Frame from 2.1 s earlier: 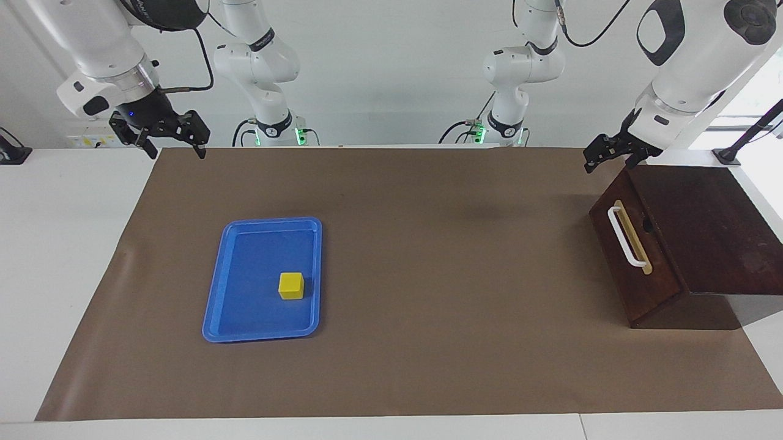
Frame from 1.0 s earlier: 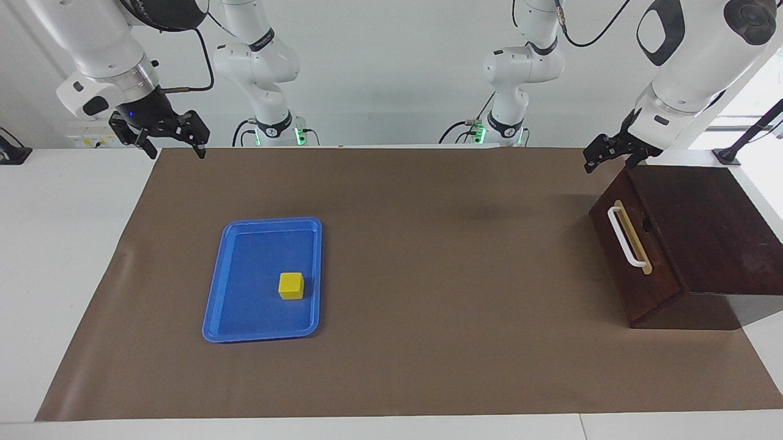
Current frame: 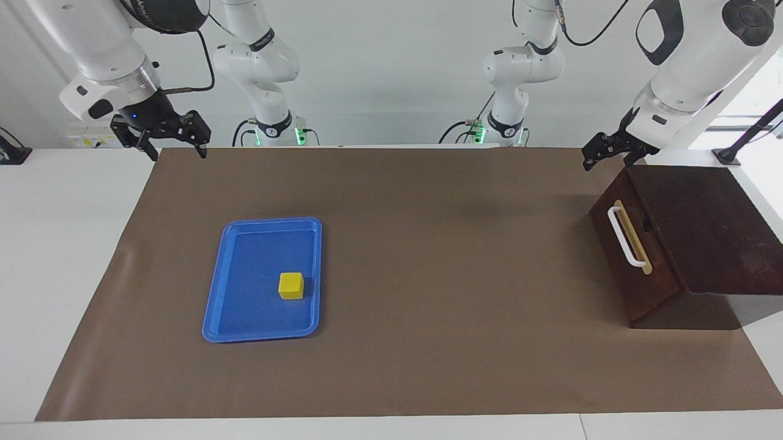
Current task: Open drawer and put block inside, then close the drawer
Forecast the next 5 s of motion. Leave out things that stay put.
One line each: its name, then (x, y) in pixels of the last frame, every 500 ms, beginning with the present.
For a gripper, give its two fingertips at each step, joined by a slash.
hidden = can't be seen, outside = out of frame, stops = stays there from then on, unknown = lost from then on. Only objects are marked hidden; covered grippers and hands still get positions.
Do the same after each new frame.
robot's left gripper: (589, 167)/(627, 162) (587, 164)/(625, 160) (588, 164)/(625, 159) (588, 164)/(626, 159) (589, 162)/(627, 157) (589, 160)/(627, 156) (587, 160)/(625, 156) (590, 176)/(628, 171) (589, 196)/(629, 189) (588, 245)/(630, 241) (596, 254)/(636, 251)
robot's right gripper: (157, 157)/(202, 155) (151, 165)/(197, 159) (147, 167)/(194, 157) (147, 170)/(193, 159) (147, 169)/(193, 158) (147, 169)/(193, 158) (147, 169)/(193, 158) (164, 186)/(204, 165) (199, 207)/(223, 178) (242, 248)/(250, 216) (268, 263)/(271, 232)

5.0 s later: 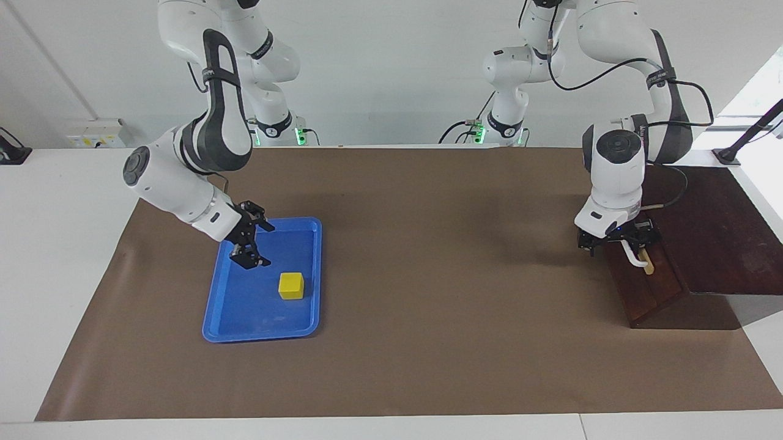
yellow block: (291, 286) (291, 286) (291, 286) (291, 286) (291, 286) (291, 286) (291, 280) (298, 261) (328, 223) (384, 212) (398, 211)
wooden drawer with white handle: (672, 241) (652, 241) (613, 240) stops
robot's left gripper: (596, 254)/(636, 251) (564, 259)/(603, 254) (525, 258)/(561, 252) (526, 249)/(562, 240) (523, 232)/(552, 213) (512, 229)/(527, 202) (514, 230)/(525, 202) (514, 233)/(517, 203) (493, 233)/(487, 202) (453, 225)/(445, 195) (427, 220)/(418, 192)
robot's right gripper: (268, 263)/(271, 232) (272, 285)/(271, 253) (280, 292)/(278, 262) (287, 295)/(285, 265) (288, 295)/(287, 265) (286, 295)/(285, 266) (287, 292)/(286, 274) (289, 271)/(288, 252) (324, 233)/(322, 214) (380, 222)/(378, 203) (393, 222)/(391, 203)

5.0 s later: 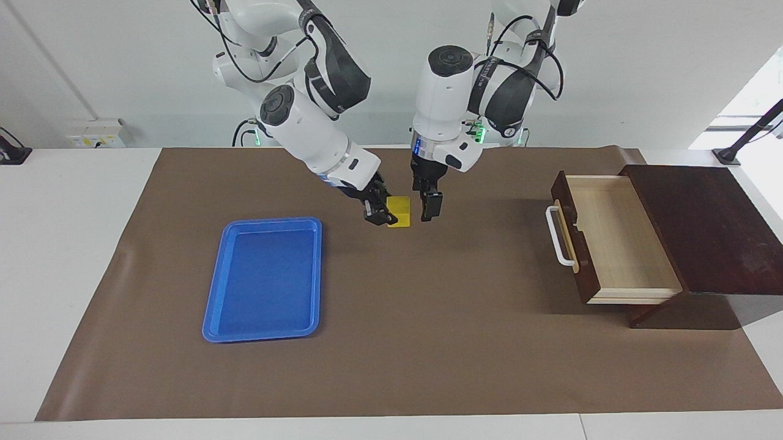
yellow block: (398, 211) (399, 211) (399, 211) (401, 212) (411, 213) (426, 213) (519, 211) (594, 217) (621, 221) (610, 221) (598, 220)
robot's left gripper: (427, 220)/(418, 192) (409, 230)/(401, 201) (403, 232)/(398, 213) (405, 231)/(400, 212) (409, 232)/(404, 214) (425, 233)/(420, 215) (516, 230)/(510, 209) (627, 231)/(618, 209) (618, 237)/(611, 218) (596, 230)/(590, 210) (577, 227)/(568, 197)
robot's right gripper: (393, 222)/(391, 203) (395, 222)/(392, 204) (395, 222)/(392, 203) (397, 221)/(394, 203) (392, 227)/(388, 196) (390, 227)/(386, 196) (343, 235)/(345, 200) (274, 248)/(287, 211) (239, 242)/(260, 207) (211, 212)/(243, 180) (172, 169)/(216, 150)

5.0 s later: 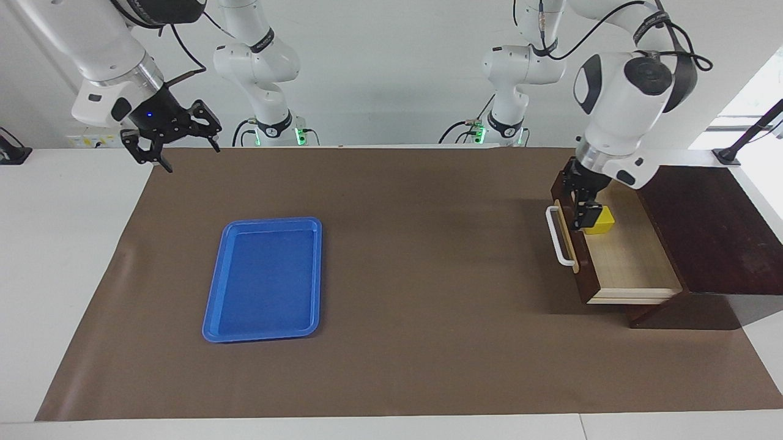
wooden drawer with white handle: (613, 240) (614, 240) (635, 240) (673, 241) stops
robot's left gripper: (577, 227)/(568, 197) (556, 244)/(551, 214) (587, 247)/(578, 217) (648, 245)/(635, 215) (622, 229)/(626, 200) (594, 185)/(625, 171) (588, 184)/(624, 174) (583, 180)/(621, 173) (582, 172)/(622, 170) (585, 167)/(625, 166) (586, 165)/(627, 163)
robot's right gripper: (172, 169)/(216, 150) (150, 138)/(197, 134) (153, 143)/(199, 143) (156, 154)/(201, 153) stops

